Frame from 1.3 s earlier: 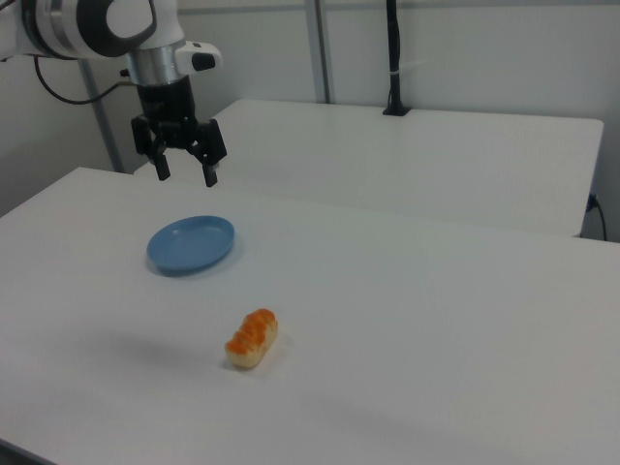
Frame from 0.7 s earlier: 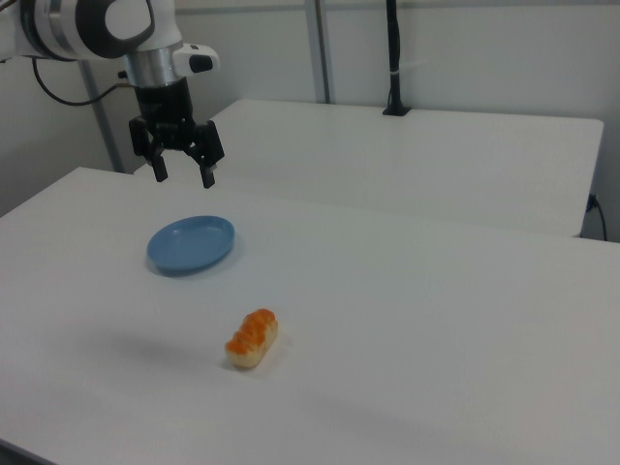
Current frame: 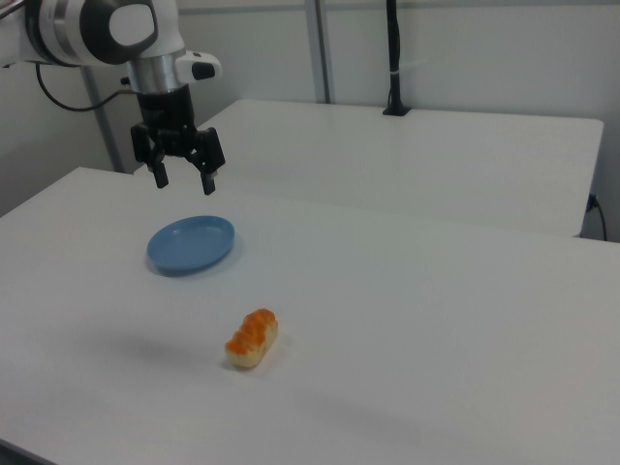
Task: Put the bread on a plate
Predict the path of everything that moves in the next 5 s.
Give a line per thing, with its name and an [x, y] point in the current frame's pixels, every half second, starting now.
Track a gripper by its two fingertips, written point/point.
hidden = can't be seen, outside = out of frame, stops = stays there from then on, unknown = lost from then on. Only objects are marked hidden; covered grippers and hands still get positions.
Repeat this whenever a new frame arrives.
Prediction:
bread roll: [252, 338] [252, 338] [252, 338] [252, 338] [252, 338] [252, 338] [253, 338] [253, 337] [252, 331] [238, 298] [225, 264]
gripper: [211, 193]/[168, 188] [223, 215]/[181, 209] [237, 248]/[195, 241] [253, 286]/[212, 280] [272, 326]/[229, 322] [279, 343]/[237, 339] [274, 343]/[233, 340] [268, 346]/[246, 345] [268, 341]/[251, 340] [271, 282]/[254, 282] [248, 244]/[232, 244]

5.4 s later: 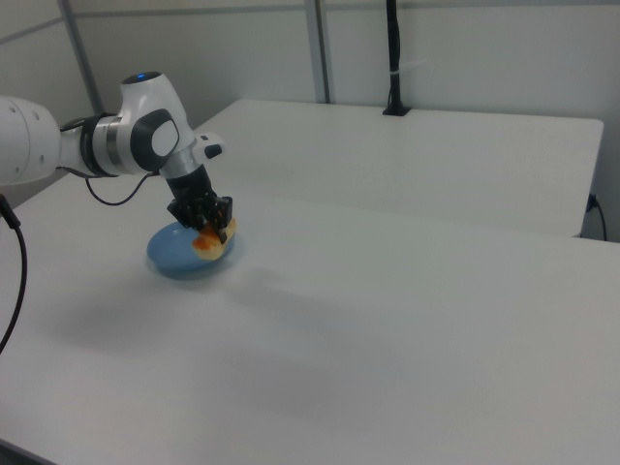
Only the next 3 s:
bread roll: [214, 236] [199, 233] [193, 236] [191, 238] [194, 241] stops
gripper: [227, 242]/[213, 242] [211, 237]/[197, 237] [201, 239]/[185, 239] [208, 236]/[177, 234] [212, 221]/[180, 219] [212, 191]/[178, 188] [227, 182]/[190, 176]

